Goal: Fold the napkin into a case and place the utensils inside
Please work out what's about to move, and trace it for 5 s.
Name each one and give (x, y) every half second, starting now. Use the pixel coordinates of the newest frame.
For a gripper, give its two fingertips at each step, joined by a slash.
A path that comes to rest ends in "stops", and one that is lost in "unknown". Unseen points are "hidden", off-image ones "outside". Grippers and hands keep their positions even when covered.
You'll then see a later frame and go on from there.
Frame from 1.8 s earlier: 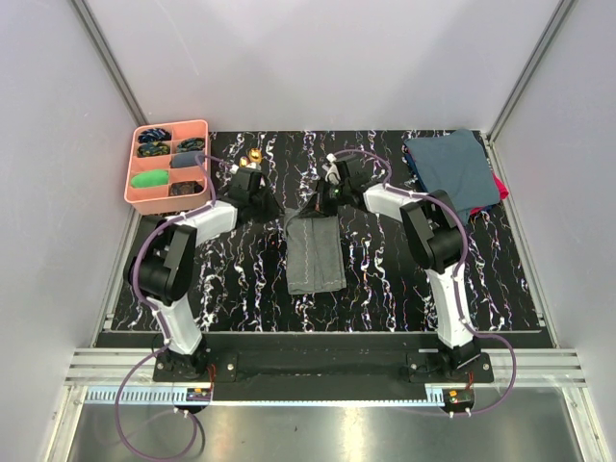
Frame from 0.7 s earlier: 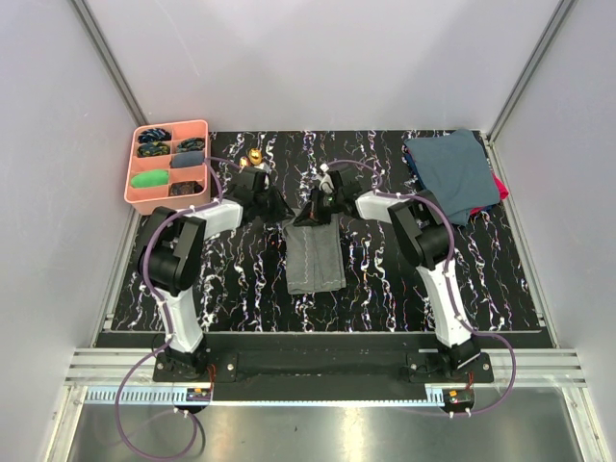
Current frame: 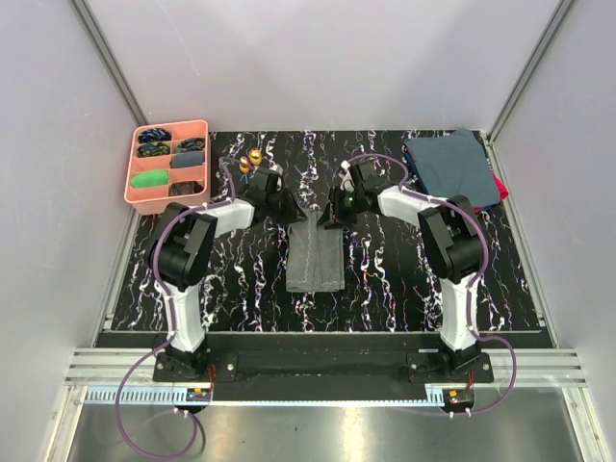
robot's left gripper: (302, 218)/(306, 216) (321, 233)/(347, 233) (330, 278)/(352, 283) (335, 280)/(335, 280) (332, 277)/(332, 277) (334, 276)/(334, 276) (334, 278)/(334, 278) (335, 279)/(341, 281) (309, 229)/(310, 229) (314, 242)/(315, 242) (316, 239)/(316, 239)
robot's right gripper: (319, 225)/(325, 227) (369, 216)/(390, 229) (383, 233)/(405, 247) (367, 240)/(386, 253) (340, 233)/(356, 245) (332, 238)/(345, 251) (330, 233)/(341, 243) (339, 230)/(339, 231) (339, 230)/(339, 230) (333, 229)/(333, 229) (316, 229)/(316, 229)

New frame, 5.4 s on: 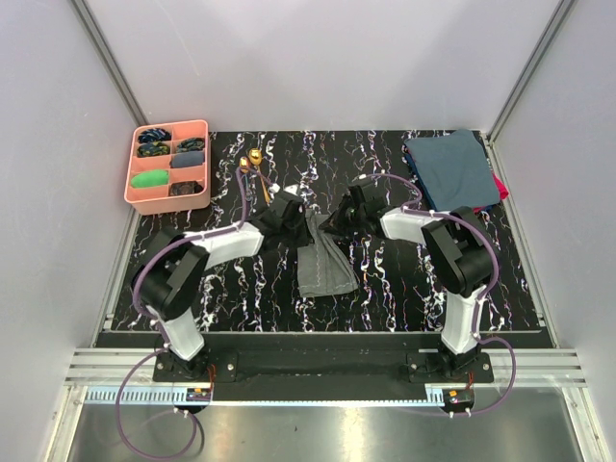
robot's left gripper: (312, 241)/(313, 240) (308, 239)/(308, 239) (307, 239)/(308, 239) (284, 228)/(286, 228) (285, 221)/(287, 220) (288, 224)/(291, 223) (288, 223)/(294, 221) (284, 222)/(293, 219) (288, 219)/(289, 219) stops
robot's right gripper: (321, 228)/(321, 228) (316, 227)/(316, 227) (309, 230)/(309, 230) (306, 227)/(308, 227) (303, 225)/(309, 226) (303, 225)/(311, 226) (303, 221)/(309, 221) (304, 222)/(304, 222) (302, 225)/(302, 225) (296, 223)/(296, 223) (295, 224)/(300, 224)

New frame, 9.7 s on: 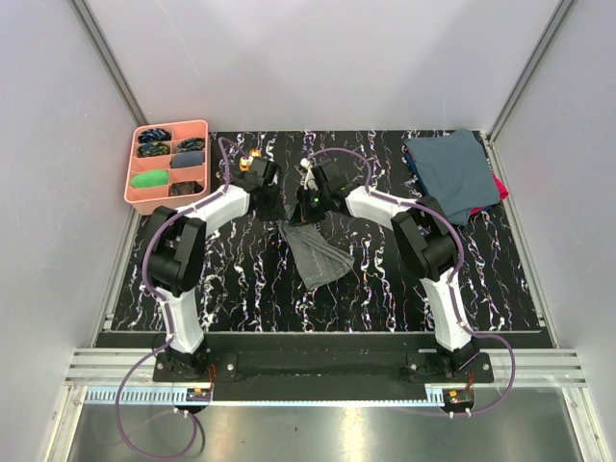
robot's right gripper: (292, 225)/(292, 225) (290, 229)/(290, 229) (285, 228)/(285, 228) (282, 227)/(283, 227) (288, 227)/(294, 228) (291, 227)/(292, 227) (283, 224)/(283, 224) (281, 225)/(283, 225) (288, 225)/(294, 227) (299, 220)/(304, 221) (297, 214)/(298, 214)

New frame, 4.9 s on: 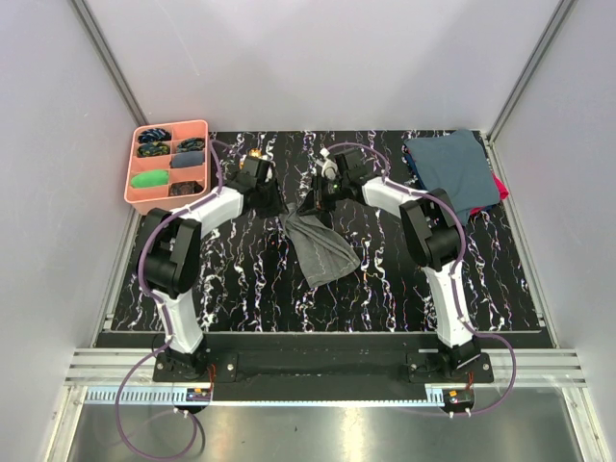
robot's left gripper: (280, 214)/(288, 211) (286, 215)/(292, 214) (296, 214)/(297, 214) (298, 218)/(299, 218) (298, 218)/(298, 218) (298, 218)/(298, 218) (297, 218)/(298, 217) (293, 220)/(293, 220) (313, 254)/(313, 254) (319, 261)/(319, 261) (308, 267)/(308, 267)
robot's right gripper: (298, 214)/(299, 214) (294, 223)/(295, 224) (294, 228)/(294, 228) (295, 228)/(295, 228) (307, 218)/(314, 220) (328, 249)/(348, 247) (333, 252)/(340, 250) (334, 247)/(334, 247) (325, 248)/(325, 248) (315, 256)/(315, 256) (314, 260)/(314, 260)

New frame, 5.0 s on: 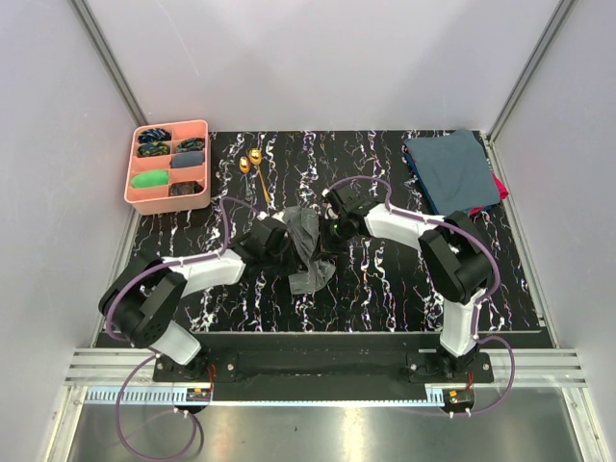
grey cloth napkin: (308, 249) (306, 252) (304, 255) (302, 257) (301, 262) (302, 268) (303, 273) (301, 272) stops
robot's left gripper: (307, 269)/(307, 269) (319, 279)/(319, 279) (316, 282)/(317, 282) (286, 265)/(286, 265) (302, 227)/(302, 227) (299, 253)/(299, 253) (294, 259)/(294, 259) (291, 258)/(291, 258) (288, 256)/(288, 256) stops
robot's right gripper: (314, 260)/(314, 260) (311, 263)/(311, 263) (308, 270)/(308, 270) (306, 270)/(310, 270) (300, 275)/(309, 275) (298, 276)/(314, 276) (293, 270)/(304, 270) (300, 294)/(308, 295) (297, 267)/(307, 269) (303, 282)/(306, 283) (302, 296)/(303, 296)

